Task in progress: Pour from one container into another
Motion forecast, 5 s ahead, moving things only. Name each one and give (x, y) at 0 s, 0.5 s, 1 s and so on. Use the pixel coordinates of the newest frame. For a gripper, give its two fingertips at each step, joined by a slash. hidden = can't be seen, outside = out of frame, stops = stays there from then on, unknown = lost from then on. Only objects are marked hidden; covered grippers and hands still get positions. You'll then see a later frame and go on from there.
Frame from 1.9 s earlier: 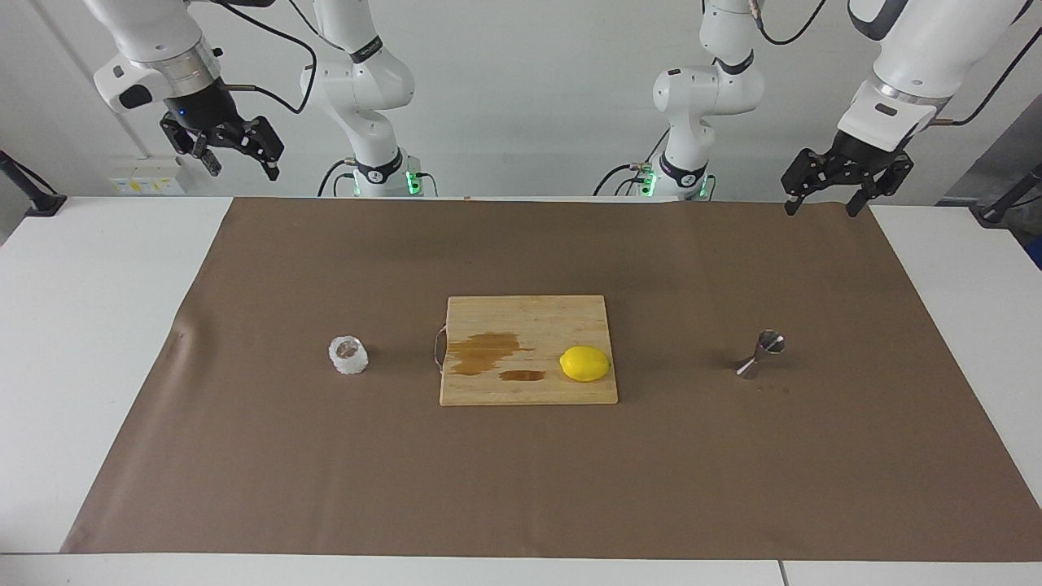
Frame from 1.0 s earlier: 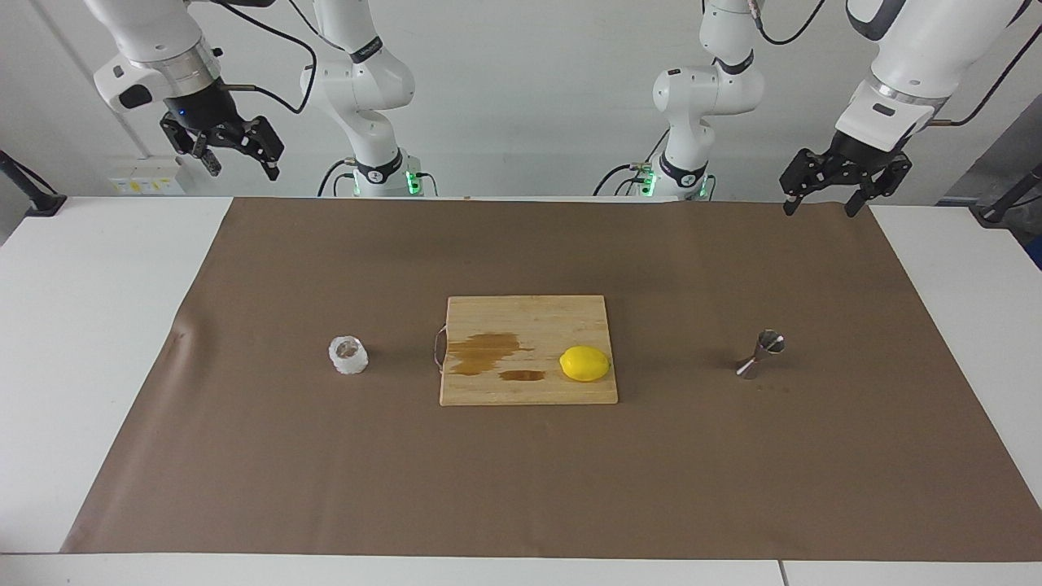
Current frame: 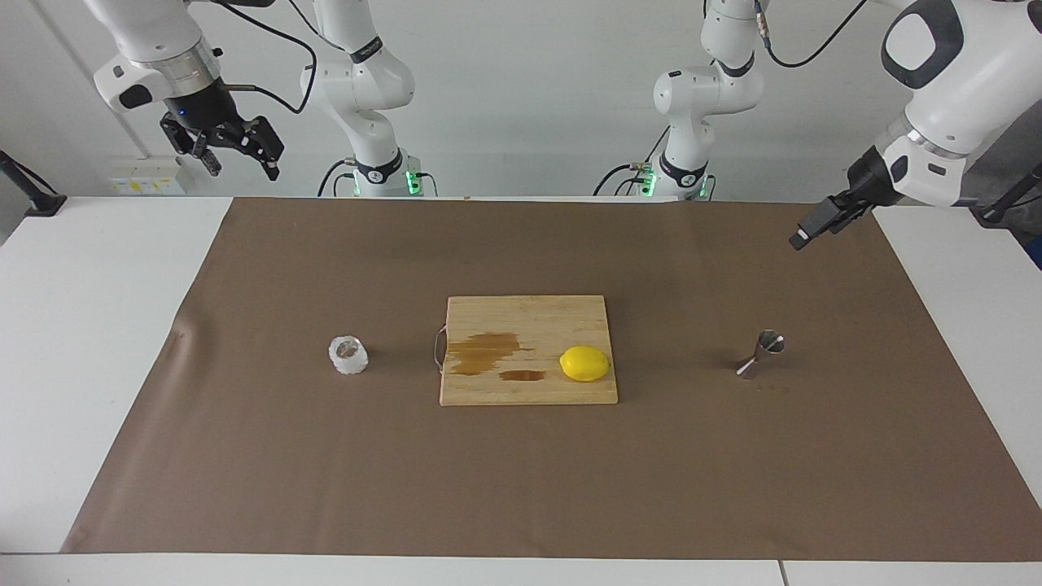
robot's left gripper: (798, 244)/(832, 229) (827, 290)/(827, 258) (848, 327)/(820, 287) (821, 350)/(796, 308) (796, 354)/(771, 315) (797, 363)/(767, 325) (793, 365)/(763, 327) (792, 365)/(761, 327) stops

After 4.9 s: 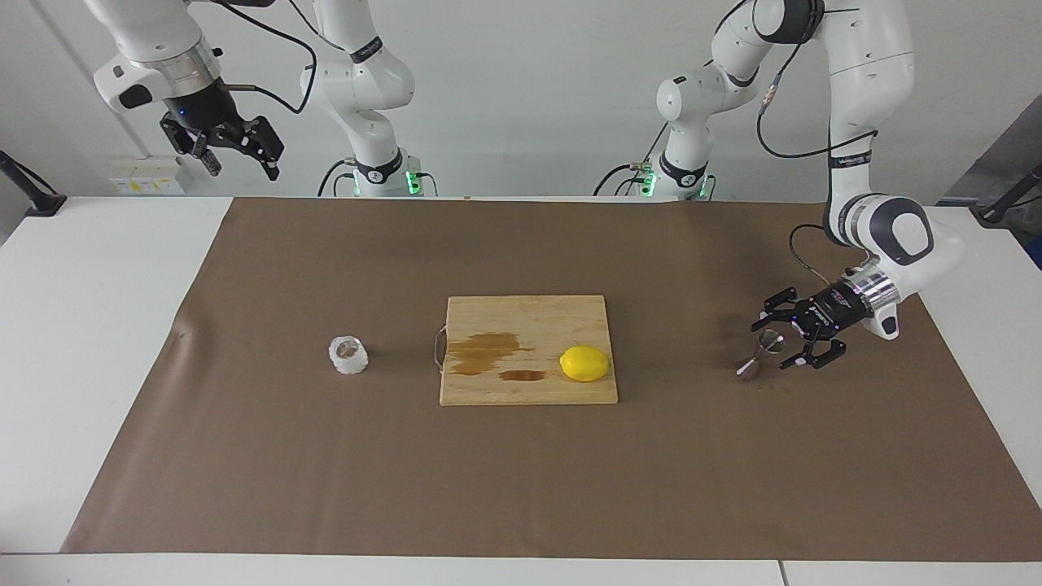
metal jigger: (760, 353) (760, 353) (762, 352) (737, 344) (678, 340) (616, 339) (551, 335) (511, 336) (492, 338) (485, 335) (482, 334)
robot's left gripper: (784, 367)/(756, 332) (775, 363)/(757, 342) (775, 361)/(759, 341) (758, 355)/(743, 334) (692, 344)/(680, 320) (626, 350)/(612, 326) (561, 345)/(545, 323) (509, 349)/(494, 328) (490, 348)/(478, 327) stops

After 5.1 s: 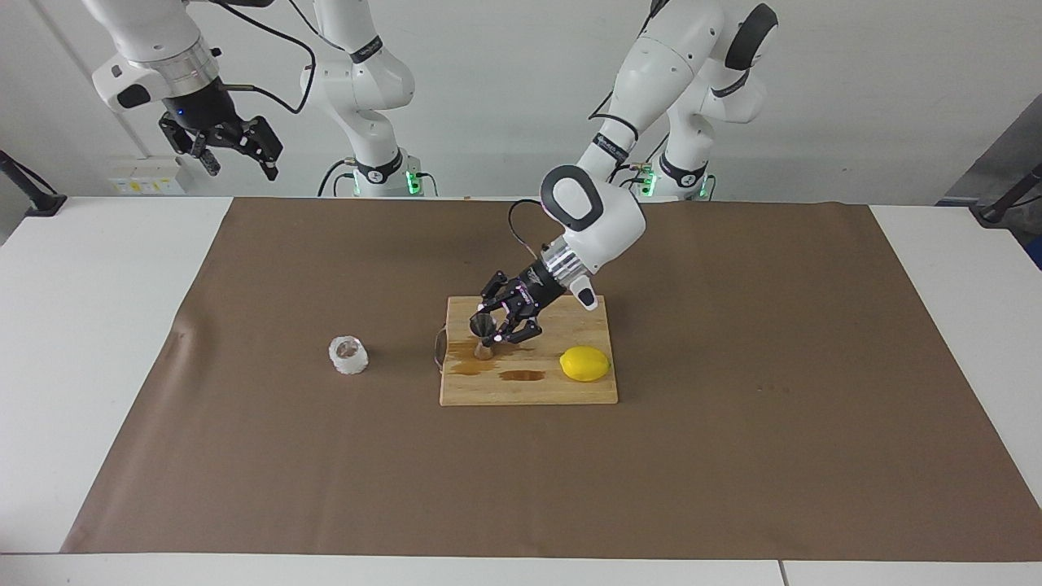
robot's left gripper: (484, 346)/(473, 326) (487, 348)/(472, 323) (497, 353)/(476, 317) (495, 349)/(475, 314) (498, 345)/(484, 312) (518, 347)/(504, 313) (536, 339)/(525, 305) (559, 330)/(555, 294) (596, 317)/(602, 284) (640, 311)/(655, 281) (699, 295)/(724, 273)
robot's right gripper: (218, 171)/(272, 176) (218, 171)/(272, 176) (223, 174)/(276, 178) (217, 208)/(276, 194) (214, 230)/(269, 205) (231, 263)/(271, 228) (247, 319)/(273, 279) (290, 359)/(313, 318) (323, 377)/(341, 335) (339, 375)/(354, 334) (348, 374)/(361, 334)

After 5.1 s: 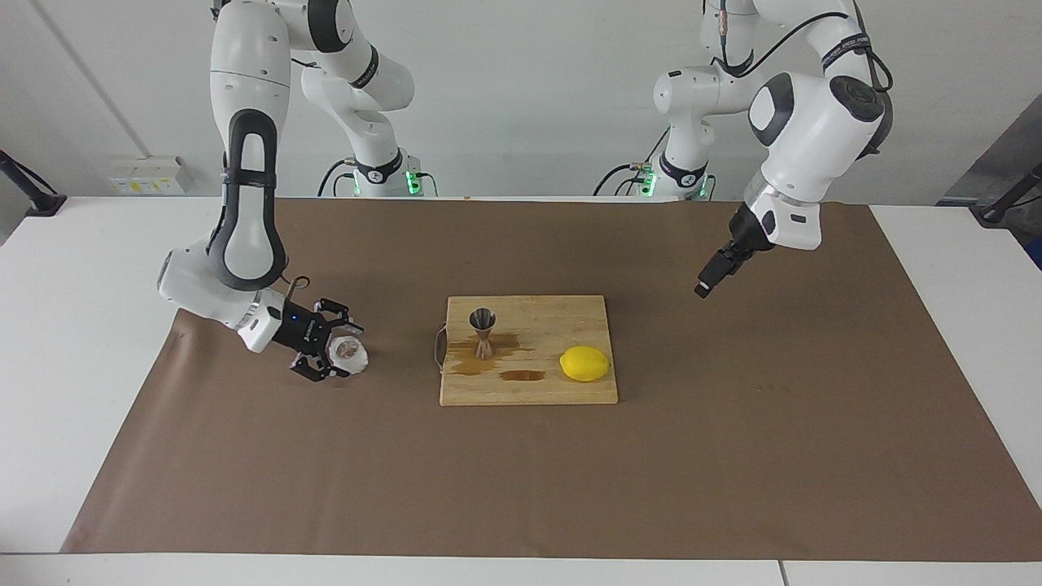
small clear glass cup: (348, 355) (350, 352) (350, 352) (375, 340) (408, 319) (439, 313) (459, 310) stops
robot's left gripper: (704, 293)/(731, 272) (743, 281)/(783, 272) (781, 252)/(831, 249) (795, 218)/(847, 218) (793, 214)/(846, 215) stops
robot's right gripper: (349, 374)/(362, 334) (357, 369)/(365, 344) (358, 369)/(365, 347) (384, 358)/(391, 335) (416, 338)/(424, 314) (441, 335)/(448, 312) (455, 333)/(462, 311) stops

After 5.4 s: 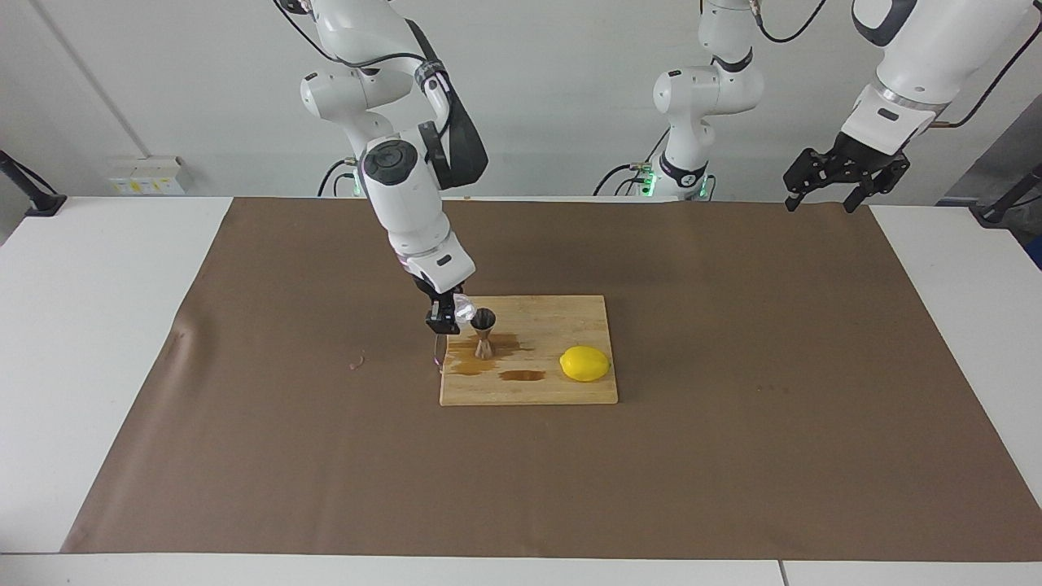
small clear glass cup: (464, 309) (466, 308) (461, 309) (457, 311) (452, 314) (427, 321) (362, 325) (349, 333) (348, 343) (346, 349) (344, 352)
robot's right gripper: (455, 333)/(460, 312) (458, 332)/(463, 311) (453, 334)/(458, 312) (452, 334)/(460, 313) (449, 338)/(459, 316) (427, 344)/(437, 321) (362, 346)/(372, 323) (353, 353)/(363, 332) (356, 364)/(365, 343) (351, 368)/(360, 347) (343, 374)/(358, 336)

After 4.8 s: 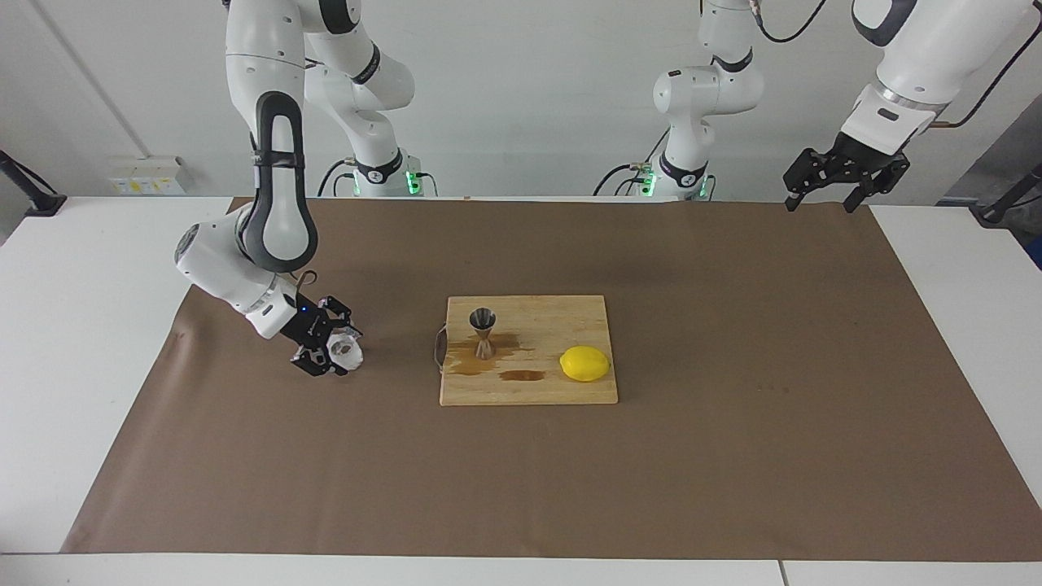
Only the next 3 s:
robot's right gripper: (346, 372)/(359, 340) (341, 366)/(357, 328) (321, 332)/(348, 292) (317, 326)/(355, 294) (295, 293)/(342, 280) (280, 237)/(330, 239) (232, 192)/(289, 195)

